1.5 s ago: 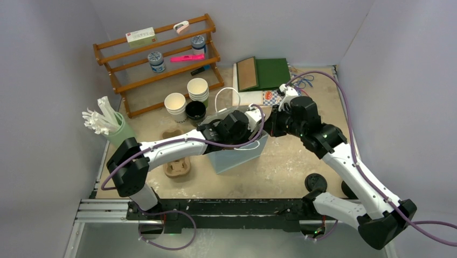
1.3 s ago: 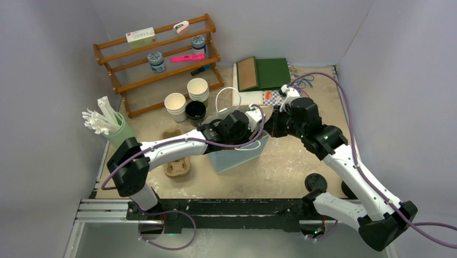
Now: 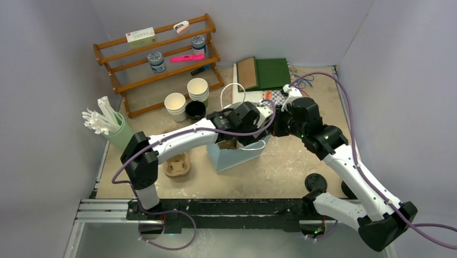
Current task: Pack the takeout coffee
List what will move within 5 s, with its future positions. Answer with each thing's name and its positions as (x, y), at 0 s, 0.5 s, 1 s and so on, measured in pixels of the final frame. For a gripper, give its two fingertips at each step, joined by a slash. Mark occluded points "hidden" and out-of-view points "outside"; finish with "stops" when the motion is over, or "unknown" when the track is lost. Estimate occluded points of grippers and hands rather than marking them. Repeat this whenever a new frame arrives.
light blue paper bag: (236, 138) (236, 138) (236, 138) (236, 136) (235, 129) (234, 122) (236, 119) stops
white lidded coffee cup: (244, 143) (244, 142) (245, 140) (245, 137) (244, 129) (242, 122) stops
left gripper: (243, 146)/(258, 135) (250, 141)/(264, 129) (254, 136)/(268, 122) (248, 127)/(260, 112) (232, 118)/(240, 103) (215, 118)/(220, 104) (194, 100)/(196, 88) (186, 91)/(191, 82) (185, 88)/(192, 82) stops
right gripper: (268, 131)/(269, 128) (266, 130)/(268, 127) (265, 129)/(267, 126) (263, 123)/(264, 119) (258, 110)/(258, 106) (249, 96)/(248, 92) (248, 91)/(243, 81) (261, 95)/(257, 83) (267, 98)/(264, 86) stops

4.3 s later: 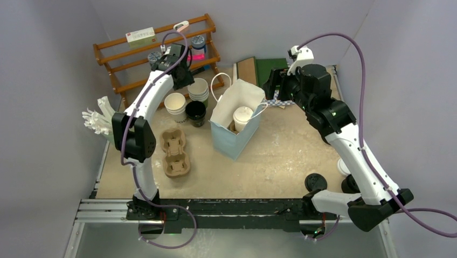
green paper cup: (198, 89) (198, 89) (197, 87) (197, 84) (196, 83) (194, 82) (199, 85) (200, 83) (200, 79) (197, 68) (220, 64)
left gripper: (186, 88)/(193, 83) (188, 87)/(193, 84) (188, 85)/(193, 82) (188, 82)/(193, 79) (187, 79)/(191, 77) (184, 80)/(188, 78) (187, 85)/(191, 83) (188, 83)/(192, 81) (188, 78)/(193, 76) (183, 69)/(187, 67) (202, 68)/(207, 64)
right gripper: (267, 99)/(264, 87) (267, 99)/(264, 87) (267, 99)/(264, 87) (263, 95)/(259, 83) (245, 74)/(237, 63) (238, 73)/(230, 63) (239, 73)/(231, 63) (240, 73)/(231, 64) (240, 74)/(232, 65) (248, 79)/(240, 68) (279, 95)/(270, 85)

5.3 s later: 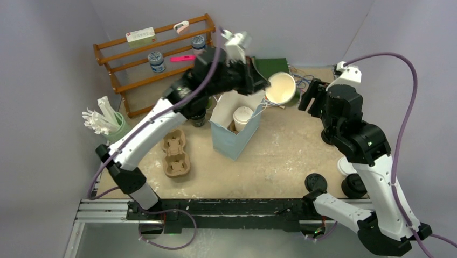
green paper cup: (283, 89) (291, 156) (277, 161) (275, 151) (274, 150) (272, 151) stops
left gripper: (266, 88)/(271, 84) (277, 154)/(283, 149) (264, 160)/(269, 157) (262, 149)/(267, 147) (263, 147)/(269, 145) (263, 146)/(270, 143) (266, 143)/(274, 139) (265, 141)/(274, 137) (264, 141)/(272, 137) (262, 142)/(270, 138) (259, 142)/(268, 139)
right gripper: (311, 114)/(300, 109) (314, 130)/(302, 121) (328, 125)/(318, 115) (339, 130)/(330, 117) (336, 135)/(328, 120) (336, 134)/(328, 119) (336, 134)/(328, 118) (336, 134)/(328, 118) (336, 134)/(328, 118) (336, 134)/(328, 119) (333, 132)/(325, 116)

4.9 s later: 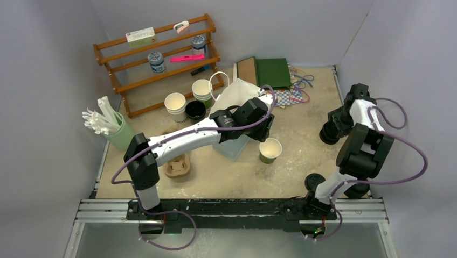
white lidded coffee cup: (239, 118) (236, 119) hidden (242, 121) (242, 121) (242, 121) (242, 121) (242, 121) (244, 120) (250, 115) (250, 115)
black cup lid: (331, 130) (308, 120) (288, 134) (275, 144) (273, 146) (271, 147) stops
left gripper: (260, 142)/(268, 138) (256, 145)/(265, 141) (247, 160)/(257, 154) (234, 184)/(245, 176) (221, 191)/(230, 180) (218, 188)/(227, 177) (216, 183)/(225, 173) (216, 176)/(225, 167) (220, 170)/(227, 162) (223, 161)/(231, 153) (228, 162)/(238, 153)
right gripper: (336, 133)/(328, 117) (314, 125)/(302, 111) (294, 139)/(284, 126) (279, 149)/(269, 138) (276, 151)/(265, 142) (274, 152)/(262, 143) stops

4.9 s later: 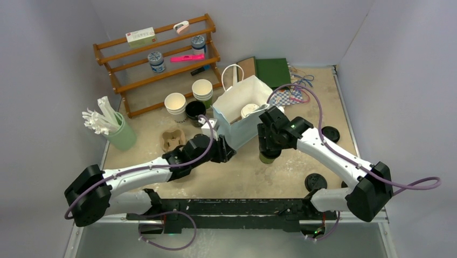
light blue paper bag: (241, 114) (241, 113) (244, 113) (248, 112) (248, 112) (247, 112) (246, 111) (249, 112) (249, 112) (252, 110) (255, 107)
green paper cup: (269, 151) (269, 151) (273, 166) (270, 159) (270, 164) (269, 170) (267, 169) (267, 168) (267, 168) (269, 169) (271, 170)
black cup lid: (270, 149) (270, 149) (275, 166) (271, 158) (270, 164) (270, 170) (268, 167) (268, 166) (268, 166) (270, 168) (272, 169)
left gripper: (226, 162)/(236, 153) (236, 164)/(247, 155) (245, 157)/(256, 150) (249, 155)/(258, 148) (246, 156)/(256, 148) (244, 157)/(254, 149) (243, 158)/(253, 150) (245, 160)/(255, 153) (244, 164)/(254, 159) (249, 164)/(259, 159) (254, 162)/(264, 158)
right gripper: (273, 154)/(261, 144) (274, 154)/(260, 144) (285, 169)/(264, 159) (281, 161)/(261, 154) (283, 164)/(260, 158) (284, 167)/(259, 163) (282, 164)/(257, 161) (279, 157)/(264, 154) (277, 159)/(264, 159) (278, 164)/(265, 162) (279, 168)/(266, 165)

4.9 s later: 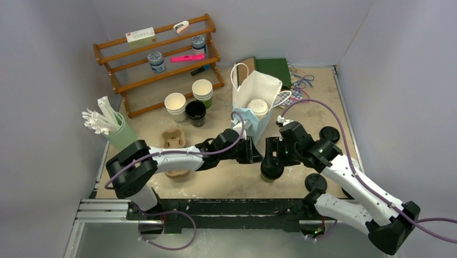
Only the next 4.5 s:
left gripper: (253, 162)/(264, 158) (255, 162)/(265, 158) (253, 165)/(263, 160) (254, 180)/(263, 168) (263, 183)/(269, 157) (271, 186)/(276, 147) (273, 183)/(277, 143) (274, 181)/(277, 143) stops
right gripper: (279, 167)/(266, 165) (280, 169)/(266, 166) (280, 168)/(267, 165) (284, 165)/(272, 162) (290, 166)/(280, 160) (296, 166)/(287, 158) (298, 167)/(289, 158) (297, 167)/(289, 160) (296, 168)/(288, 161) (294, 169)/(287, 163)

